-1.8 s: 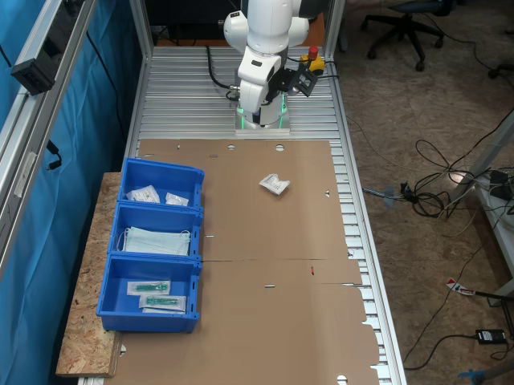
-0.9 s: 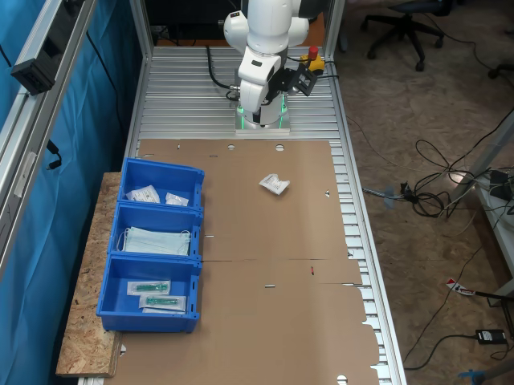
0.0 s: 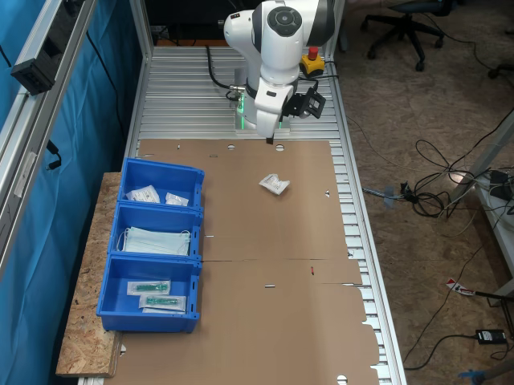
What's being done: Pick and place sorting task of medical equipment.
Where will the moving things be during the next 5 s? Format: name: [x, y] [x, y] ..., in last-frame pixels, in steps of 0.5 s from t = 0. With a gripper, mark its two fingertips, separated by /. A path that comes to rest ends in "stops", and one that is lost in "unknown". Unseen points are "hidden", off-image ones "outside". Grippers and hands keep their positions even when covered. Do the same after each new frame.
robot gripper: [269, 144]/[271, 142] [274, 156]/[275, 154] [274, 169]/[275, 167] [273, 180]/[275, 178] [273, 185]/[279, 181] [268, 185]/[282, 178] [262, 185]/[285, 176] [264, 187]/[287, 177] stops

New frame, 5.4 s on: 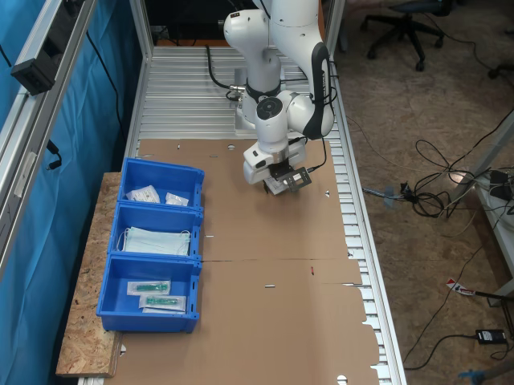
white wrapped gauze packet: [275, 184] [275, 184] [275, 184] [275, 184] [275, 184] [276, 184] [279, 184] [280, 184] [285, 183] [289, 176] [279, 166]
robot gripper: [267, 192]/[289, 181] [267, 192]/[289, 181] [267, 193]/[289, 182] [267, 193]/[289, 182] [268, 193]/[288, 183] [270, 192]/[286, 184] [275, 189]/[281, 185] [276, 189]/[283, 185] [281, 186]/[287, 182] [285, 179]/[291, 175] [275, 171]/[281, 166]

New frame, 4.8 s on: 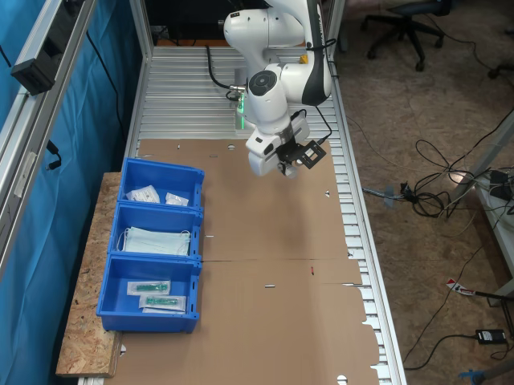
white wrapped gauze packet: [288, 169] [265, 162] [243, 155] [220, 148] [199, 168] [181, 179] [169, 184] [160, 186] [160, 187] [161, 195] [161, 198]
robot gripper: [284, 174]/[290, 169] [262, 167]/[268, 162] [239, 160]/[246, 155] [217, 152]/[223, 148] [196, 172]/[202, 168] [177, 183]/[184, 179] [165, 188]/[172, 184] [156, 190]/[163, 186] [155, 191]/[164, 186] [151, 193]/[168, 184] [147, 195]/[172, 182]

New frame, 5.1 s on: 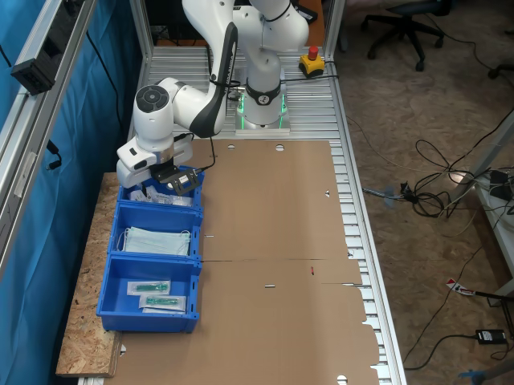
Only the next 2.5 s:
robot gripper: [146, 196]/[173, 181] [146, 196]/[173, 181] [160, 192]/[186, 177] [186, 166]/[212, 152] [211, 140]/[237, 126] [237, 114]/[263, 100]

